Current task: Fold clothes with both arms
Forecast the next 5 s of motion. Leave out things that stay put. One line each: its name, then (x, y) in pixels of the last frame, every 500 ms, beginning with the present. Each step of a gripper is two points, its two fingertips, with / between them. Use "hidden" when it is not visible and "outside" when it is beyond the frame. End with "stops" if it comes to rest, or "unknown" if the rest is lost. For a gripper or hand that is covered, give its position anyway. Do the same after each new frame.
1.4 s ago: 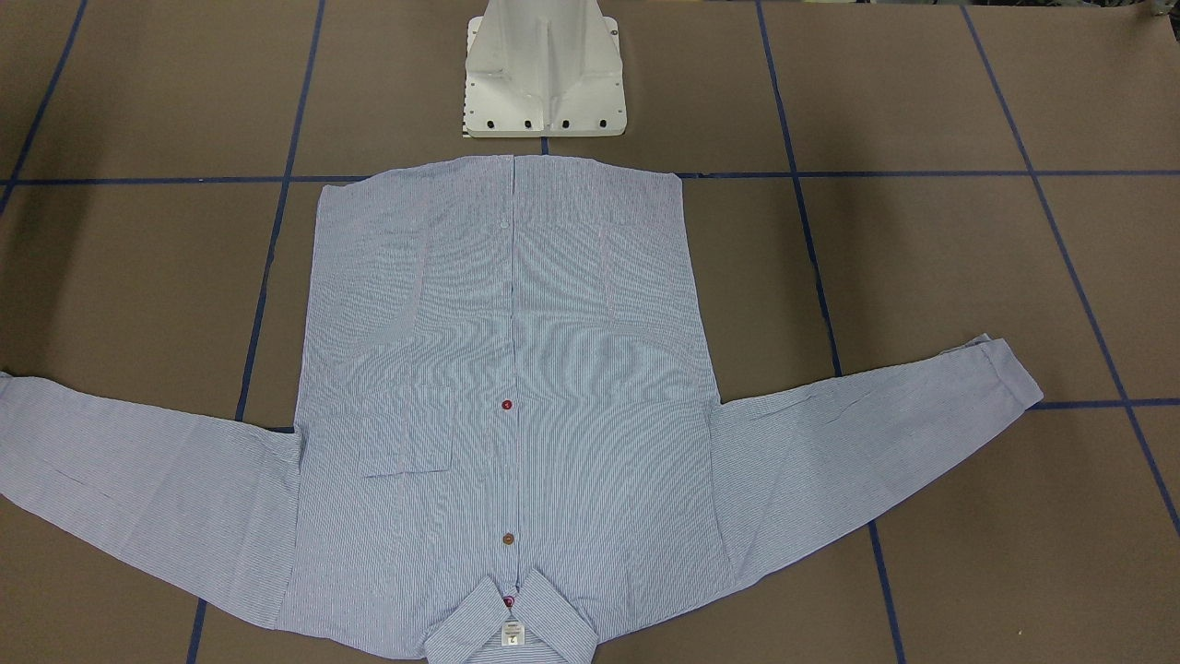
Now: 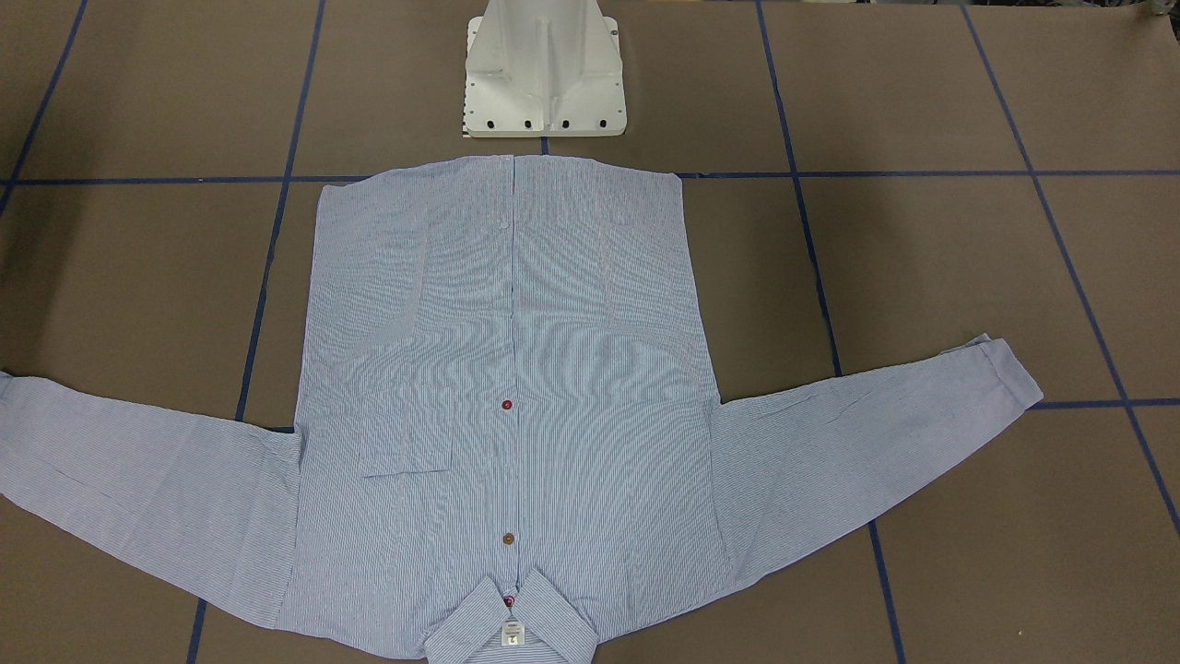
robot's right gripper: outside outside outside outside outside (10, 380)/outside (16, 383)/outside (13, 385)/outside (8, 384)/outside stops

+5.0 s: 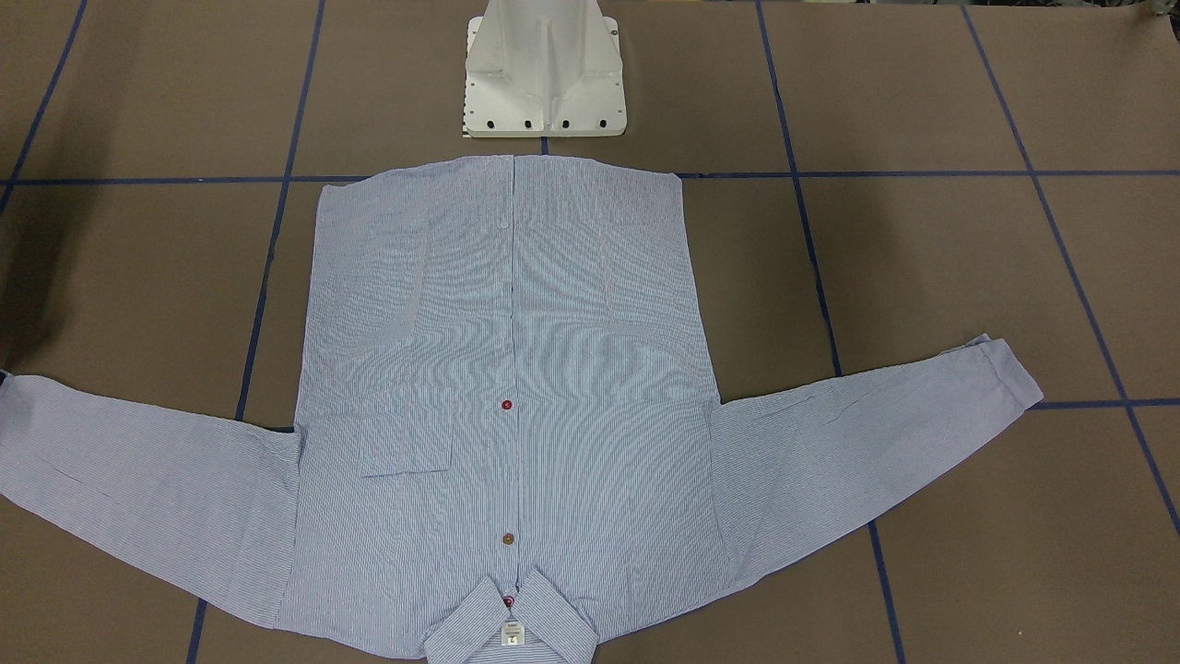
robot's right gripper: (2, 380)/outside outside outside outside outside outside (5, 381)/outside stops

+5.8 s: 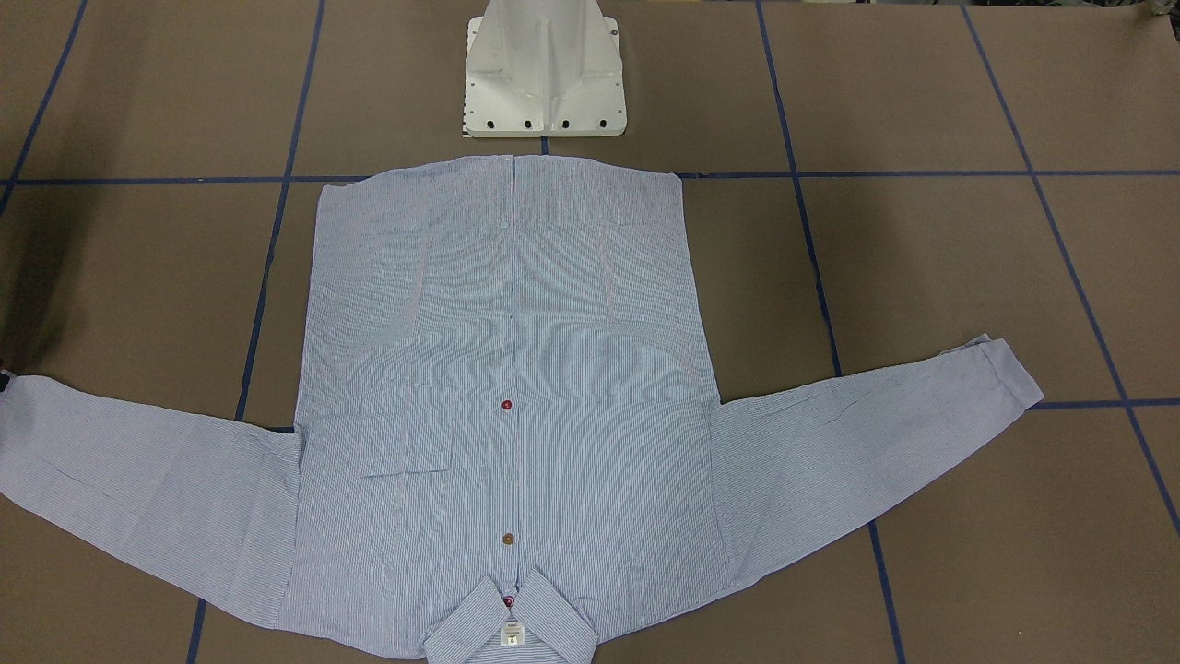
light blue striped shirt: (507, 424) (505, 423) (506, 422) (516, 422) (526, 422) (539, 421) (558, 418) stops
robot's right gripper: (7, 383)/outside (6, 382)/outside outside outside (62, 378)/(61, 379) (307, 387)/(306, 388) (492, 394)/(491, 395) (568, 397)/(566, 397) (618, 411)/(617, 412) (654, 391)/(628, 407) (674, 364)/(614, 396)

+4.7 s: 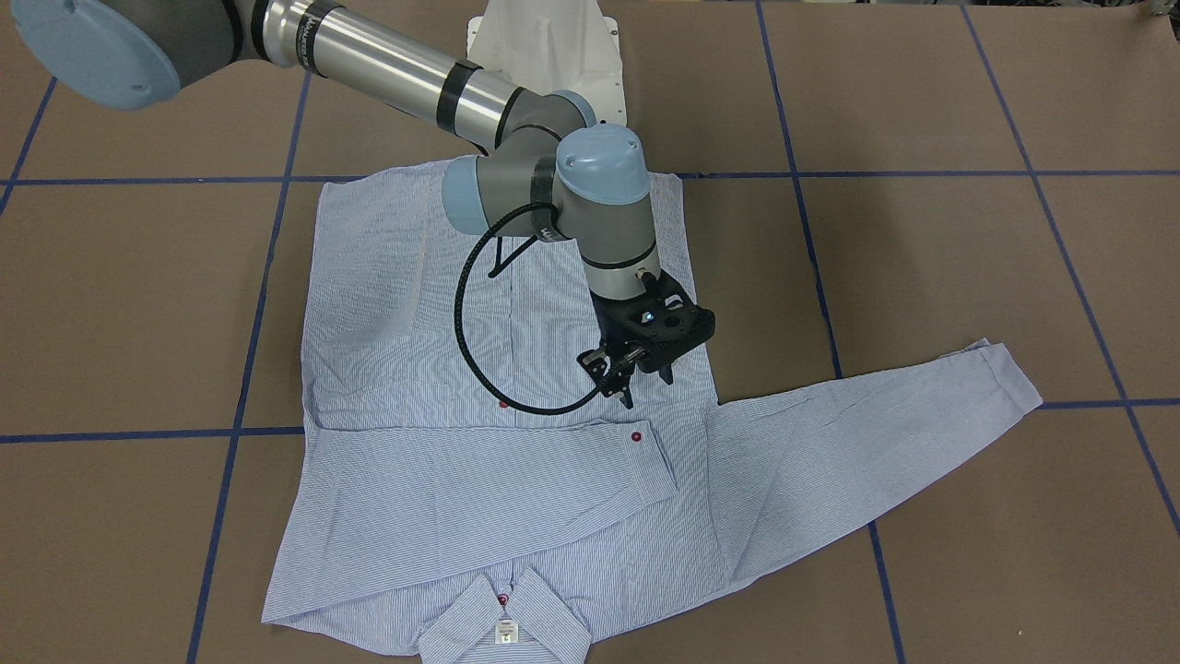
robot's left gripper: outside outside outside/(1147, 274) (1130, 288)/(1072, 299) (1063, 323)/(1018, 337) (1031, 342)/(991, 356) (1019, 352)/(987, 363) (1012, 355)/(984, 364) (1014, 358)/(989, 366) stops
robot's right gripper: (671, 377)/(625, 404) (657, 354)/(593, 385) (510, 339)/(437, 364) (369, 318)/(286, 337) (253, 293)/(163, 319) (237, 285)/(148, 312) stops

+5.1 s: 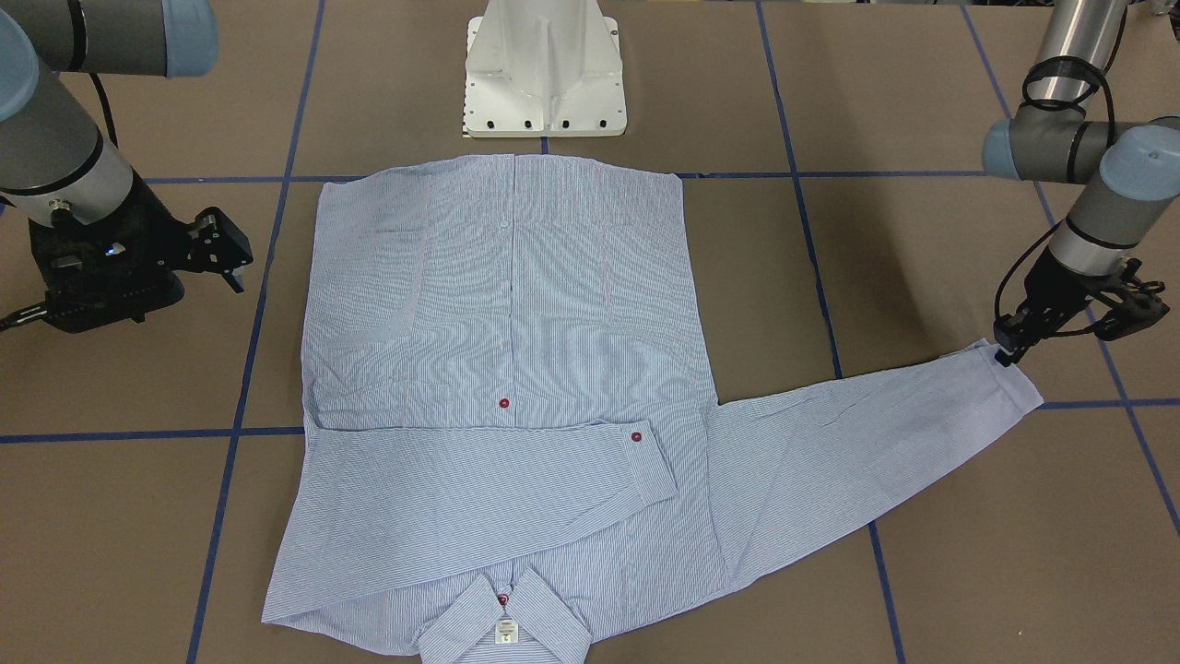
light blue striped shirt: (562, 417) (565, 417) (560, 416) (541, 412) (523, 409) (508, 407) stops
robot's left gripper: (1007, 360)/(998, 364) (992, 356)/(992, 356) (940, 351)/(940, 351) (800, 326)/(799, 326) (601, 311)/(600, 311) (534, 341)/(533, 341) (475, 323)/(475, 323) (424, 323)/(424, 323) (394, 323)/(394, 323) (400, 346)/(399, 346) (392, 319)/(361, 305)
robot's right gripper: (237, 286)/(147, 313) (234, 287)/(144, 313) (201, 286)/(111, 309) (154, 290)/(64, 309) (120, 295)/(30, 314) (117, 297)/(28, 315) (117, 299)/(28, 316) stops

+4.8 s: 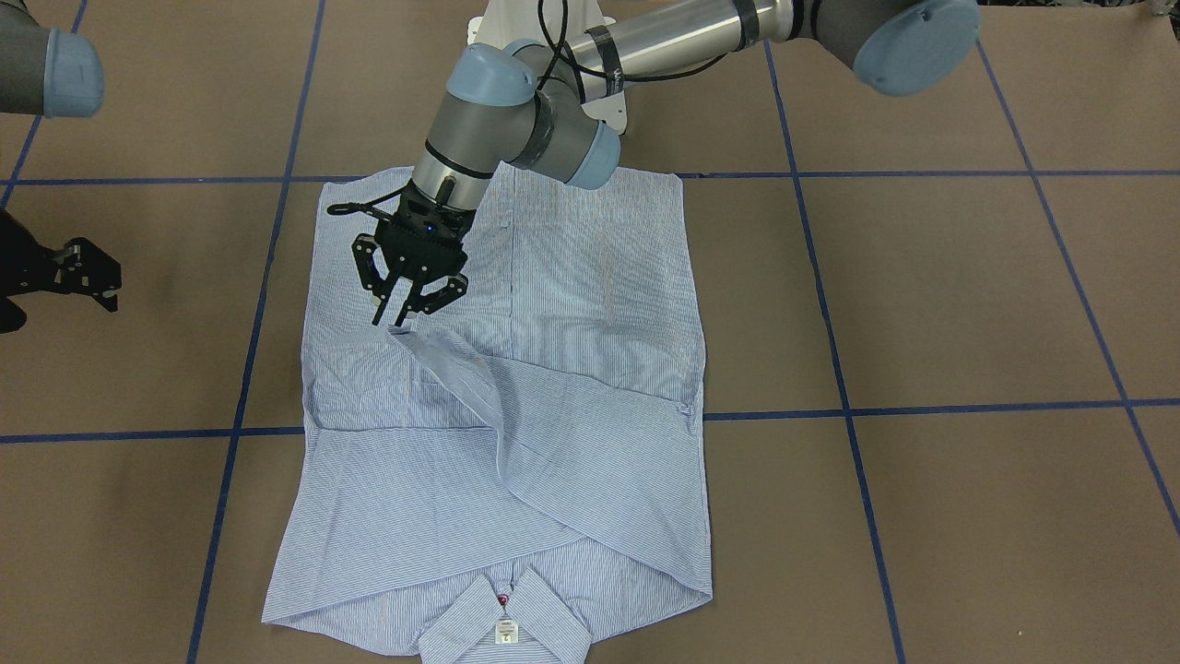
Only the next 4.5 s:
robot's left gripper: (388, 329)/(384, 327) (403, 308)/(344, 275) (424, 325)/(358, 292) (568, 340)/(499, 316) (697, 289)/(629, 269) (747, 256)/(680, 240) (761, 247)/(694, 231) stops
robot's right gripper: (113, 304)/(23, 321) (111, 303)/(21, 321) (127, 303)/(38, 321) (182, 302)/(102, 319) (258, 270)/(192, 286) (341, 232)/(281, 239) (365, 202)/(307, 203) (364, 191)/(307, 190) (357, 197)/(302, 194) (350, 194)/(312, 192)

